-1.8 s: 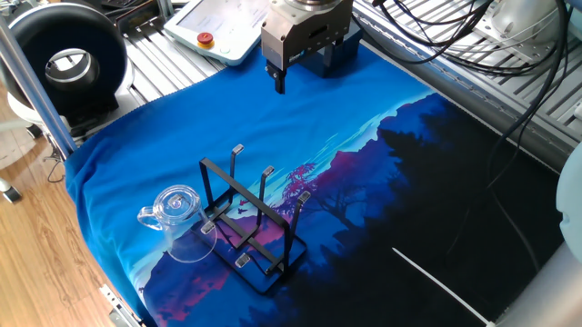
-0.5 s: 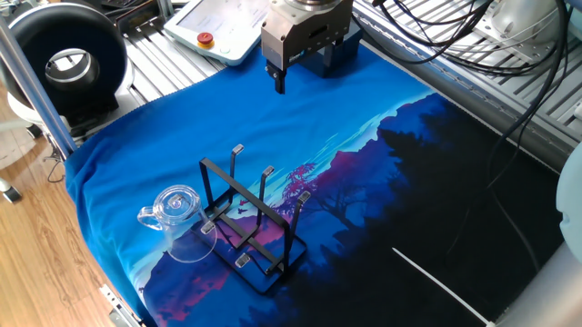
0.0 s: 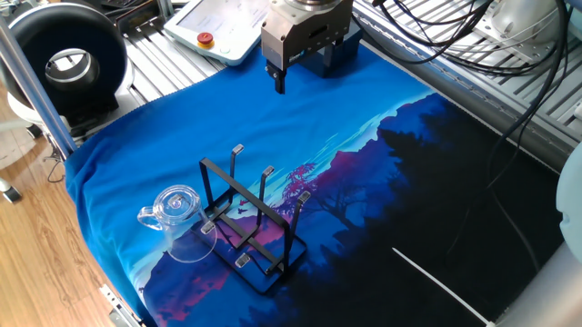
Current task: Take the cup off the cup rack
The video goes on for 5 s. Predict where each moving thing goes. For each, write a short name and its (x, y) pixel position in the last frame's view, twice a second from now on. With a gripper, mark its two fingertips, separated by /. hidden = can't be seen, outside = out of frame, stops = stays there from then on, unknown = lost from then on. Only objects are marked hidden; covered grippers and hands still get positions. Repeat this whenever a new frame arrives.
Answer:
gripper: (281, 90)/(327, 66) (281, 90)/(327, 66) (310, 85)/(313, 83) (317, 92)/(320, 90) (319, 93)/(322, 91) (319, 94)/(322, 93) (319, 97)/(321, 95) (318, 99)/(320, 97) (316, 100)/(319, 98) (314, 100)/(316, 98) (310, 98)/(313, 96)

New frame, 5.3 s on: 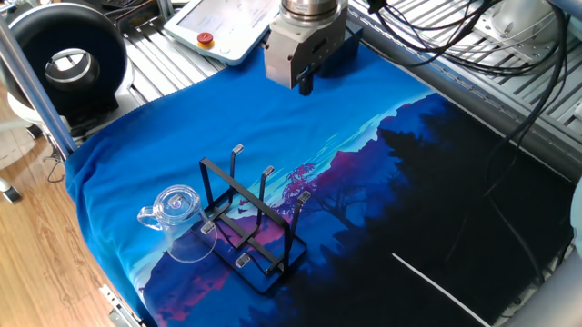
gripper: (306, 94)/(308, 92) (308, 88)/(310, 86) (300, 91)/(302, 89) (306, 96)/(309, 94) (314, 95)/(317, 92) (302, 87)/(304, 85) (289, 89)/(292, 87) (294, 93)/(296, 91) (302, 96)/(305, 94) (311, 101)/(313, 99) (319, 107)/(322, 105)

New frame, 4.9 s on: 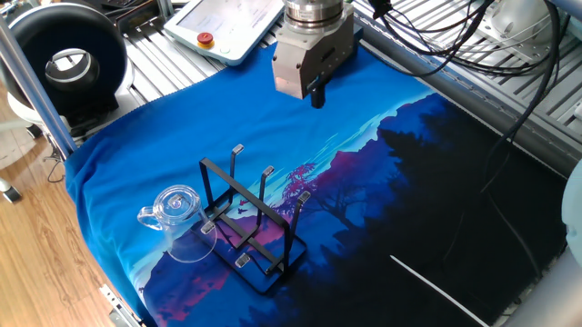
gripper: (318, 107)/(321, 105) (322, 109)/(324, 107) (321, 111)/(323, 108) (322, 112)/(324, 110) (323, 113)/(325, 111) (325, 113)/(328, 111) (324, 113)/(326, 111) (320, 109)/(323, 107) (290, 109)/(293, 106) (255, 108)/(258, 106) (249, 108)/(251, 106)

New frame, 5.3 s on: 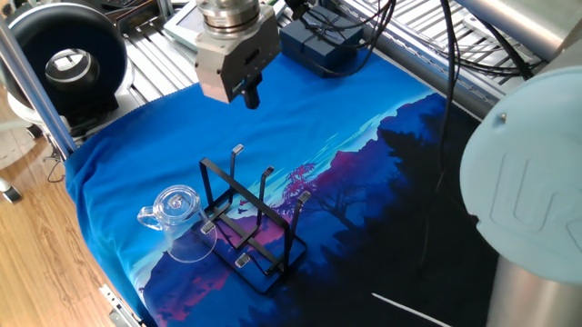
gripper: (254, 107)/(256, 104) (258, 103)/(260, 100) (251, 102)/(253, 99) (208, 111)/(211, 109) (185, 140)/(188, 138) (179, 146)/(182, 144) (186, 140)/(189, 137) (184, 143)/(192, 134) (167, 162)/(185, 145) (154, 184)/(174, 167) (146, 197)/(176, 171)

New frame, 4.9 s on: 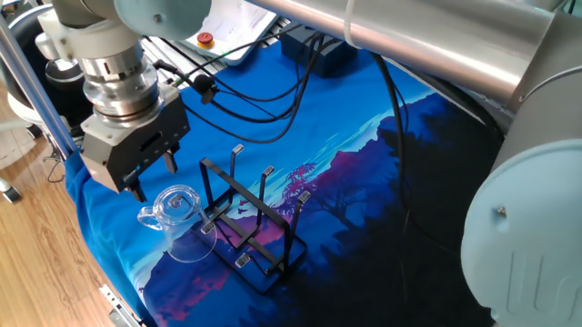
gripper: (144, 196)/(174, 170) (149, 200)/(178, 174) (150, 200)/(179, 174) (149, 201)/(173, 172) (144, 205)/(169, 176) (150, 212)/(174, 182) (161, 213)/(184, 184) (150, 226)/(183, 187) (160, 228)/(191, 188) (168, 224)/(191, 194) (164, 223)/(187, 194)

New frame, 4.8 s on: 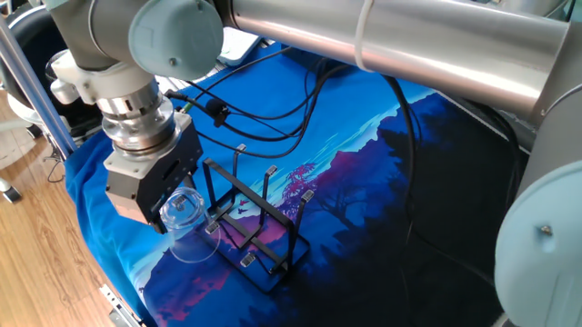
clear plastic cup: (188, 225) (188, 226) (187, 226) (186, 227) (187, 227) (190, 226) (187, 226) (185, 224) (185, 218) (184, 213) (181, 206)
gripper: (167, 224)/(190, 194) (161, 223)/(185, 194) (159, 229)/(190, 190) (165, 226)/(189, 197) (166, 226)/(189, 197) (171, 221)/(187, 202) (170, 221)/(187, 201) (166, 220)/(183, 200) (166, 214)/(183, 194) (164, 208)/(181, 187) (161, 200)/(179, 180)

